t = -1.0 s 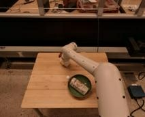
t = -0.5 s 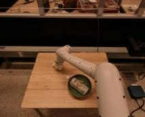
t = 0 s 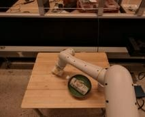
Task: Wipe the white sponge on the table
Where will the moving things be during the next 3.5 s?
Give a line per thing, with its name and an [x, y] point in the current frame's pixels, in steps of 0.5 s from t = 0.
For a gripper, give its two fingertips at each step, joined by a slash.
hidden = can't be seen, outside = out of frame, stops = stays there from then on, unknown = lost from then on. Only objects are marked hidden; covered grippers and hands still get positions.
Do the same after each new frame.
white sponge: [57, 72] [63, 71] [69, 69] [73, 67] [66, 64] [58, 64] [58, 70] [60, 75]
robot's right gripper: [57, 71]/[56, 73] [66, 73]/[65, 75] [73, 70]/[72, 72] [75, 65]/[73, 67] [67, 62]/[66, 63] [59, 62]/[58, 63] [56, 66]/[55, 68] [59, 73]/[59, 75]

